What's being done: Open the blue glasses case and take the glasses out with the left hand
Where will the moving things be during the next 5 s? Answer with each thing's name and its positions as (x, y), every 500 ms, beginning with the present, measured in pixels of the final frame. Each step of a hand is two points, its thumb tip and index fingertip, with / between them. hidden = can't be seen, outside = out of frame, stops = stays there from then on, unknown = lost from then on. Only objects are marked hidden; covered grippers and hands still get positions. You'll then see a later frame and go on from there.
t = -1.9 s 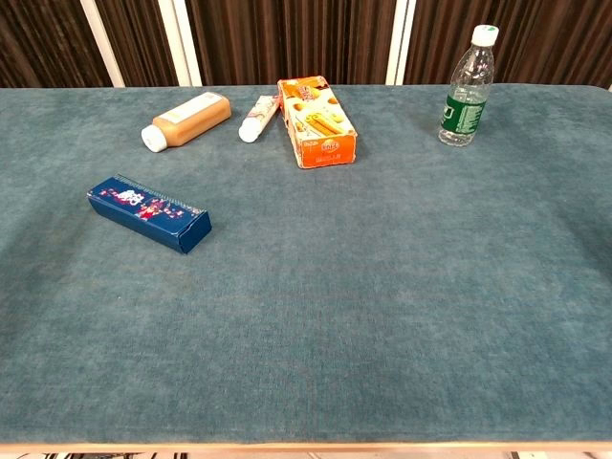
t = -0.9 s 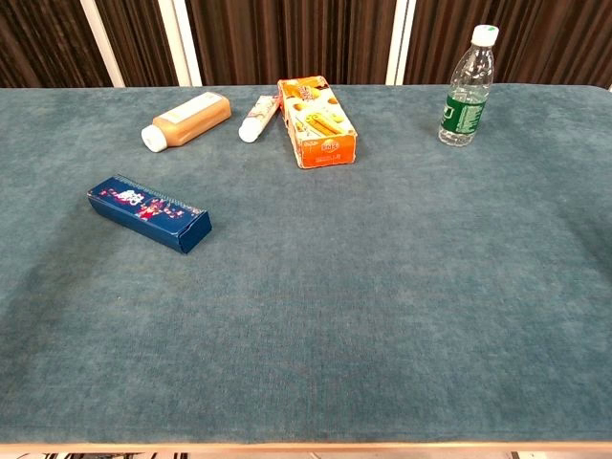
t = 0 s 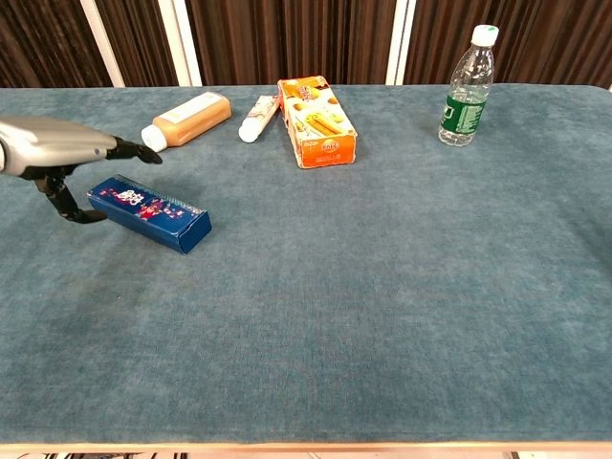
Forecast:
blue glasses case: (149, 213) (141, 214) (140, 214) (140, 214) (140, 214) (140, 214) (140, 213) (140, 214) (145, 209) (152, 207) (159, 204)
left robot hand: (106, 216)/(162, 162) (84, 229)/(140, 178) (76, 221)/(122, 163) (83, 223)/(129, 168) (88, 223)/(133, 171) (91, 220)/(135, 170) (93, 214)/(135, 170) (97, 207)/(139, 162) (121, 186)/(157, 145) (141, 179)/(173, 139) (152, 170)/(183, 128)

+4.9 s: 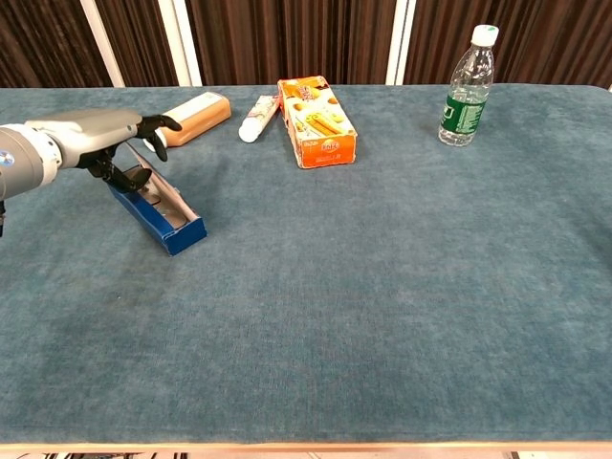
blue glasses case: (159, 205) (160, 200) (173, 202) (179, 204) (179, 204) (179, 204) (176, 203) (166, 203) (144, 214) (133, 242) (131, 249)
wire-framed glasses: (158, 208) (159, 208) (160, 210) (161, 210) (161, 210) (161, 210) (158, 211) (153, 212) (149, 217) (153, 234) (155, 238)
left robot hand: (149, 171)/(181, 129) (161, 166)/(191, 124) (176, 161)/(205, 117) (169, 176)/(199, 107) (114, 188)/(155, 102) (77, 205)/(133, 135) (81, 216)/(130, 166) (76, 228)/(121, 192) (58, 256)/(106, 219) (82, 280)/(133, 252) (123, 248)/(190, 200)

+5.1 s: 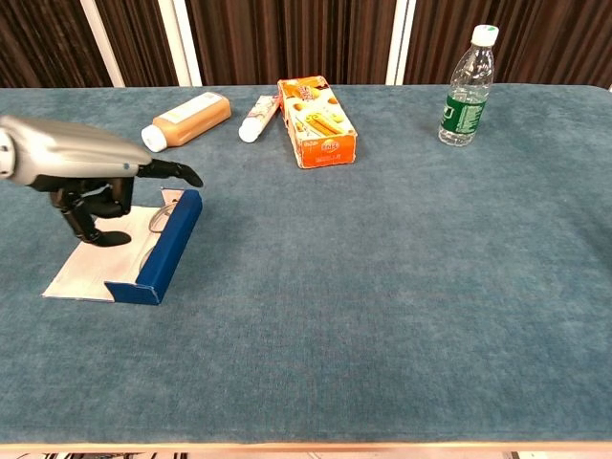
blue glasses case: (131, 250) (131, 250) (107, 259) (74, 290) (65, 306) (55, 314) (55, 313) (55, 313) (55, 313) (53, 313) (62, 288)
wire-framed glasses: (156, 238) (156, 238) (140, 241) (98, 255) (74, 272) (61, 281) (61, 281) (62, 280) (62, 279) (62, 277) (71, 252)
left robot hand: (131, 239)/(202, 186) (157, 236)/(223, 202) (107, 238)/(175, 208) (36, 256)/(112, 224) (0, 273)/(70, 240) (0, 273)/(51, 250) (31, 256)/(66, 230) (63, 260)/(84, 240) (71, 263)/(86, 247) (69, 262)/(83, 249) (79, 236)/(92, 224)

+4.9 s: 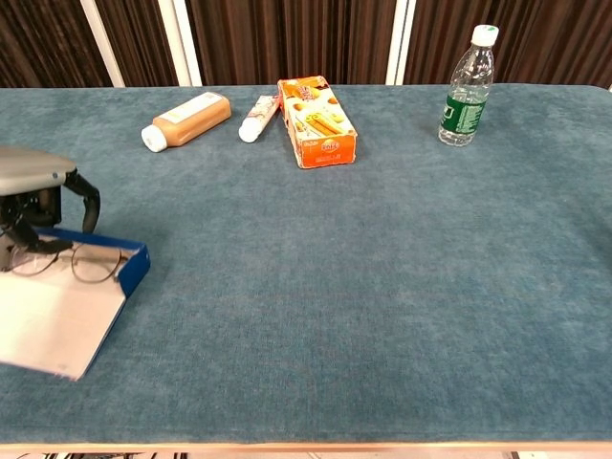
blue glasses case: (55, 297) (90, 250) (122, 208) (127, 201) (118, 205) (122, 208) stops
wire-framed glasses: (65, 260) (97, 217) (122, 180) (114, 222) (99, 246) stops
left robot hand: (73, 245)/(87, 232) (102, 203)/(113, 191) (126, 165)/(133, 152) (129, 161)/(135, 147) (120, 168)/(125, 154) (107, 172)/(119, 134) (93, 229)/(106, 208) (90, 243)/(100, 227) (89, 239)/(97, 228) (94, 241)/(100, 233) (99, 242)/(102, 238)

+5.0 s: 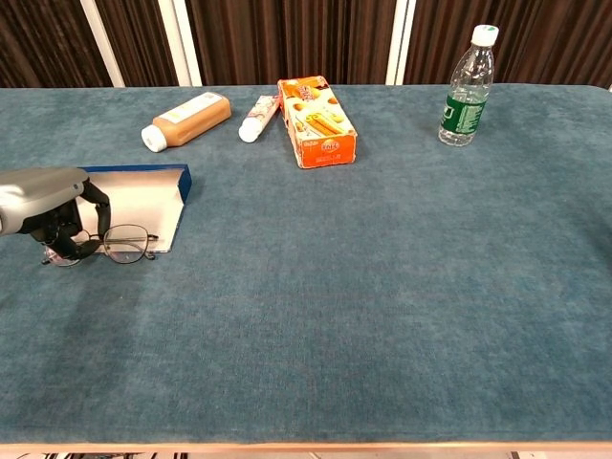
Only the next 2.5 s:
wire-framed glasses: (99, 245) (100, 243) (158, 226) (217, 223) (252, 234) (252, 234)
left robot hand: (99, 242)/(102, 238) (103, 237)/(105, 235) (160, 223)/(164, 222) (219, 230)/(229, 210) (212, 236)/(233, 165) (143, 209)/(171, 108)

